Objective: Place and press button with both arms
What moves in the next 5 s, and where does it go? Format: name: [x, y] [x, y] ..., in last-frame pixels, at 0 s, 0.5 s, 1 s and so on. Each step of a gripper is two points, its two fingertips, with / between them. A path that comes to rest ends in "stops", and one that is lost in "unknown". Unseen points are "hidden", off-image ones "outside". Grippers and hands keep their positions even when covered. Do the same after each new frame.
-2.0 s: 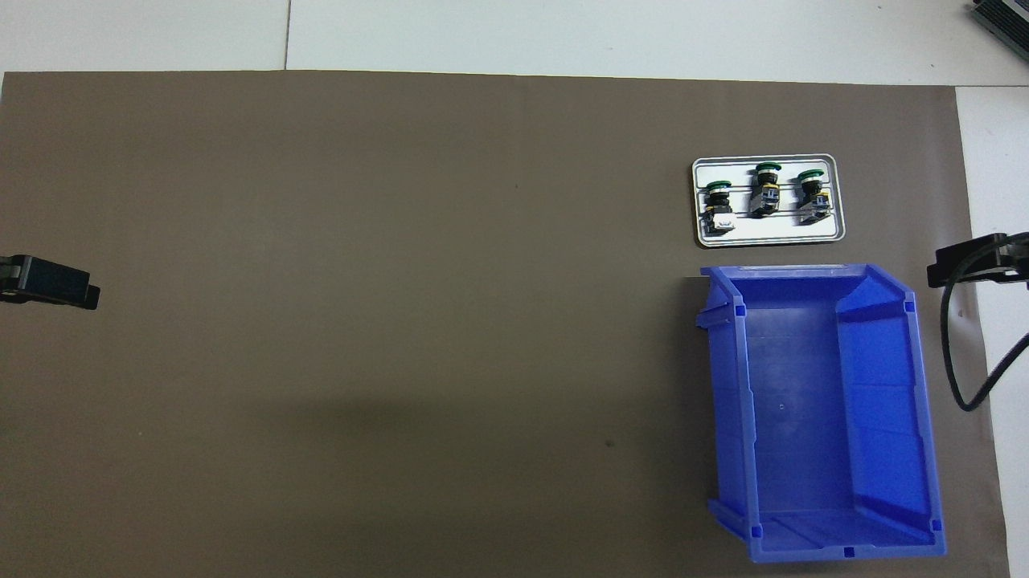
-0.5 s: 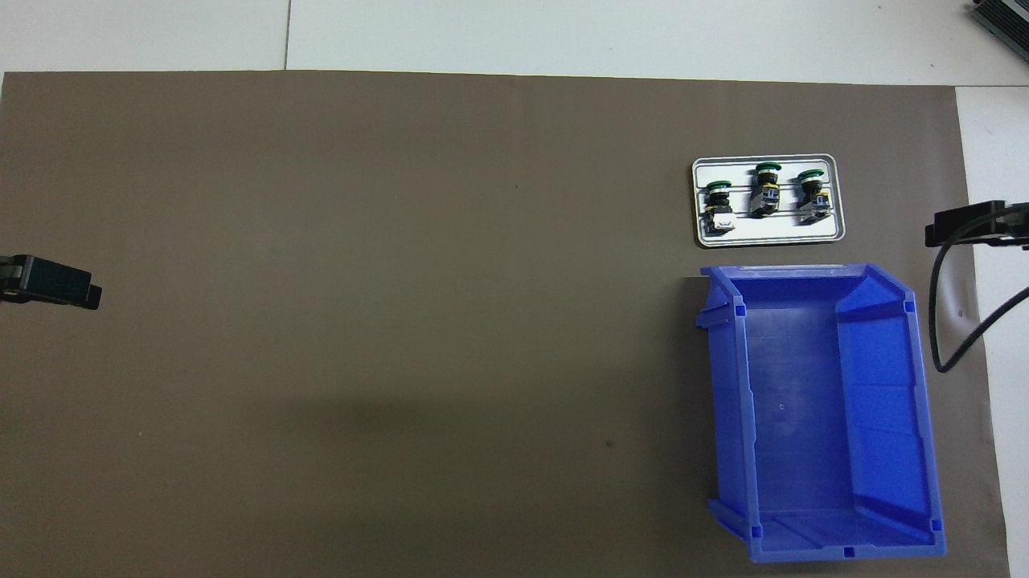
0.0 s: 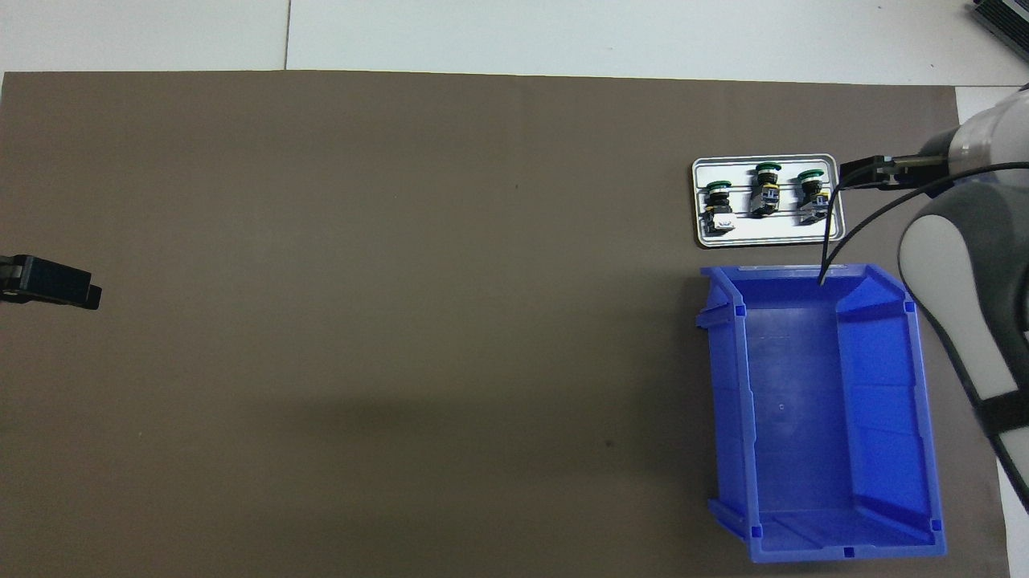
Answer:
green push button: [767, 189] [767, 189] [767, 189] [767, 189] [765, 179] [752, 141] hidden hidden [457, 307] stops
robot's right gripper: [914, 181]/[841, 181] [809, 178]/[752, 176] [792, 186]/[740, 184] [784, 195]/[745, 195] [771, 186]/[752, 185] [750, 154]/[732, 144] [611, 182]/[600, 162] [491, 280]/[486, 258] [453, 319]/[452, 299] [456, 321]/[454, 301] [457, 323]/[450, 282]

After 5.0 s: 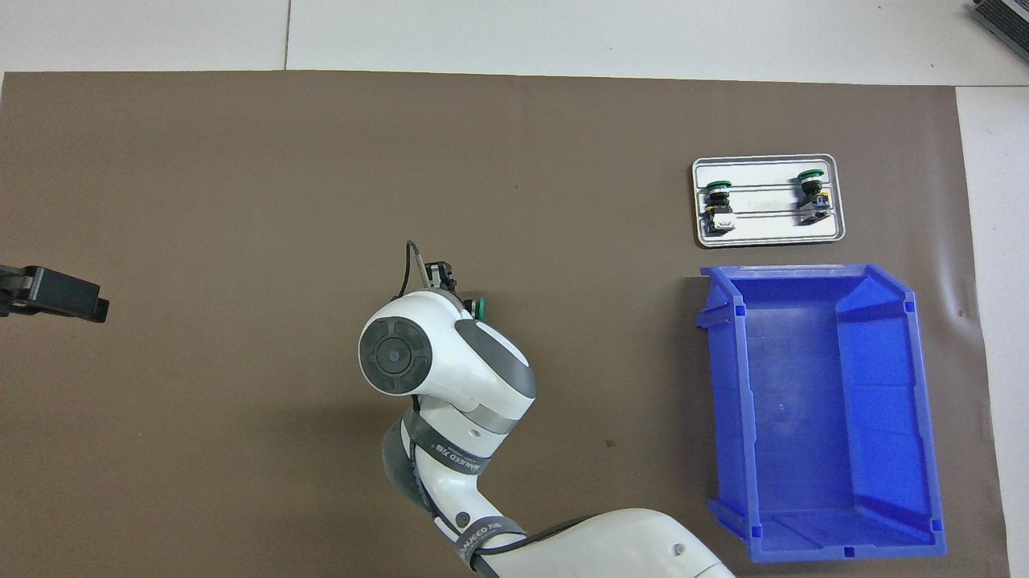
green push button: [460, 310] [460, 310] [460, 310] [460, 310] hidden hidden hidden hidden hidden hidden [408, 267]
robot's left gripper: [93, 310]/outside [116, 305]/[37, 288] [252, 302]/[192, 262] [397, 306]/[357, 258] [471, 320]/[447, 268] [482, 317]/[464, 266] [491, 328]/[476, 277] [485, 335]/[472, 286] [481, 321]/[475, 298] [477, 297]/[470, 274] [432, 275]/[418, 255]
robot's right gripper: [457, 323]/[450, 284] [517, 268]/[496, 207] [661, 222]/[613, 172] [867, 213]/[795, 182] [996, 269]/[905, 256] [998, 276]/[906, 263] [1004, 277]/[913, 264] [1012, 279]/[920, 268] [1011, 291]/[918, 281] stops

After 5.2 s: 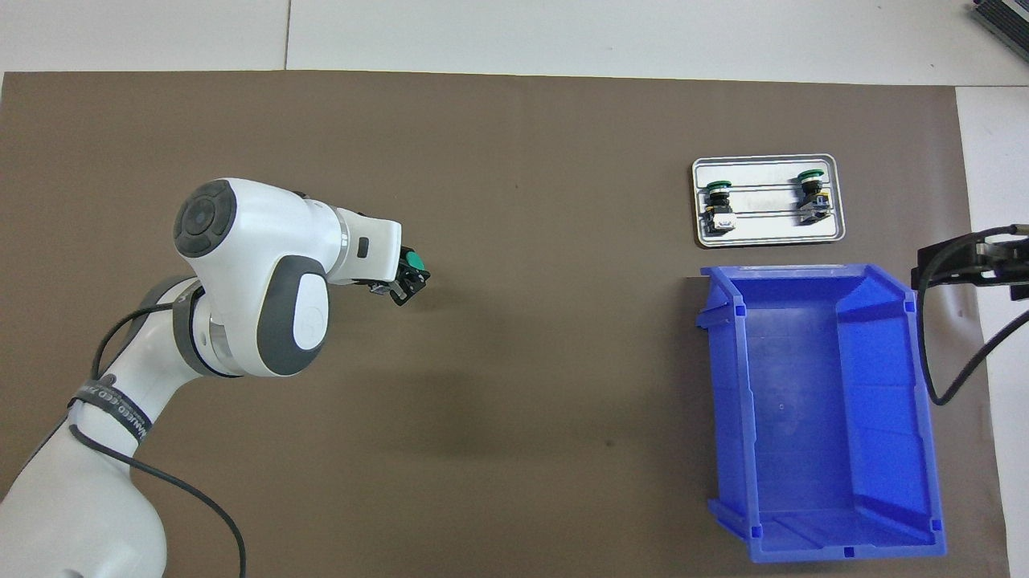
green push button: [408, 267] [385, 263] [421, 270] [458, 278] [495, 285] [496, 290] [488, 298] [480, 302] stops
robot's left gripper: [422, 273]/[408, 254] [398, 270]/[385, 251] [426, 265]/[412, 247] [475, 271]/[459, 253] [510, 285]/[495, 267] [509, 289]/[493, 271] [503, 297]/[487, 279] [489, 293]/[468, 269] [492, 292]/[470, 268] [492, 291]/[467, 272] [473, 273]/[448, 254]

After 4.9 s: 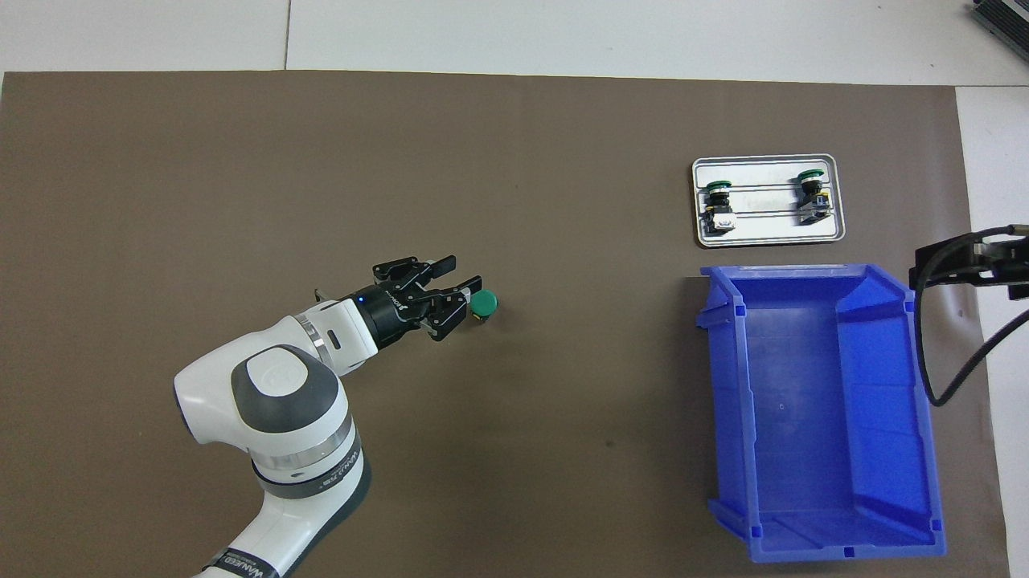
robot's left gripper: [477, 277]/[452, 258] [459, 253]/[435, 235] [460, 246]/[435, 232] [455, 251]/[450, 249] [471, 282]/[470, 281] [480, 303]/[479, 303] [481, 303]/[480, 303] [455, 286]/[454, 285] [320, 282]/[313, 281] [221, 271]/[158, 261] [132, 261]/[46, 251]
robot's right gripper: [1009, 290]/[916, 280] [1010, 290]/[917, 281] [1011, 291]/[918, 281] [1011, 291]/[918, 281] [1011, 291]/[918, 281] [1011, 291]/[918, 281] [1011, 291]/[918, 281] [1011, 291]/[918, 281] [1005, 290]/[913, 281] [815, 270]/[731, 259] [548, 284]/[479, 272]

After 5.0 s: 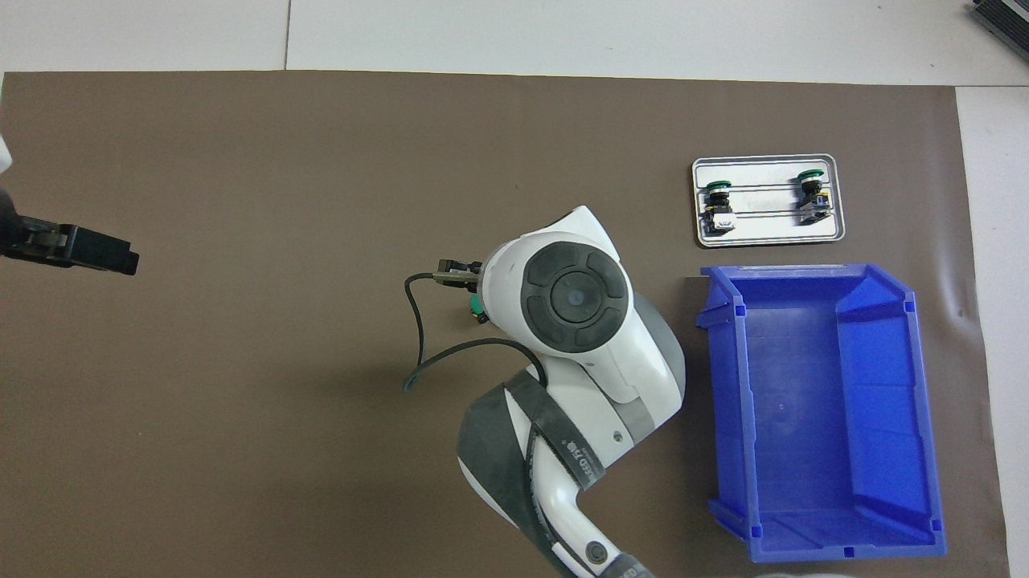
green push button: [482, 305] hidden hidden hidden hidden hidden hidden [820, 311] [811, 352] [802, 367] [801, 366]
robot's left gripper: [127, 262]/[40, 251] [107, 279]/[19, 269] [109, 293]/[22, 283] [108, 266]/[18, 259] stops
robot's right gripper: [537, 285]/[470, 274] [507, 296]/[448, 287] [512, 298]/[455, 290] [512, 302]/[458, 294] [496, 301]/[474, 298] [561, 262]/[537, 258] [738, 230]/[708, 229] [829, 291]/[802, 292] [821, 343]/[797, 344] [808, 363]/[785, 364] [834, 356]/[776, 357]

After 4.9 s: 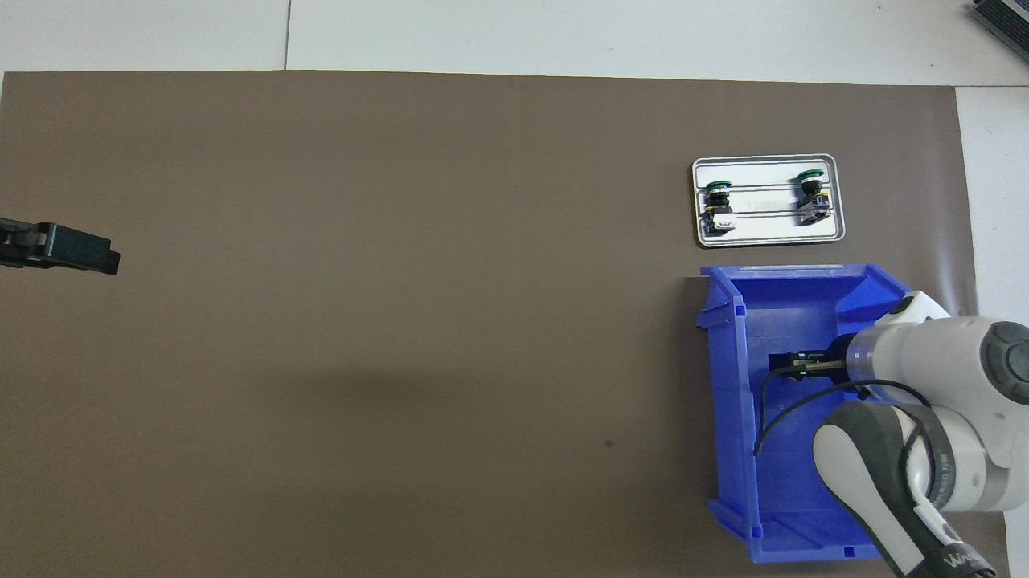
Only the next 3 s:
robot's right gripper: [827, 362]/[774, 363] [875, 321]/[809, 319] [980, 290]/[897, 286] outside/[962, 266] outside/[951, 267] [1027, 275]/[937, 269] [1026, 277]/[935, 272]

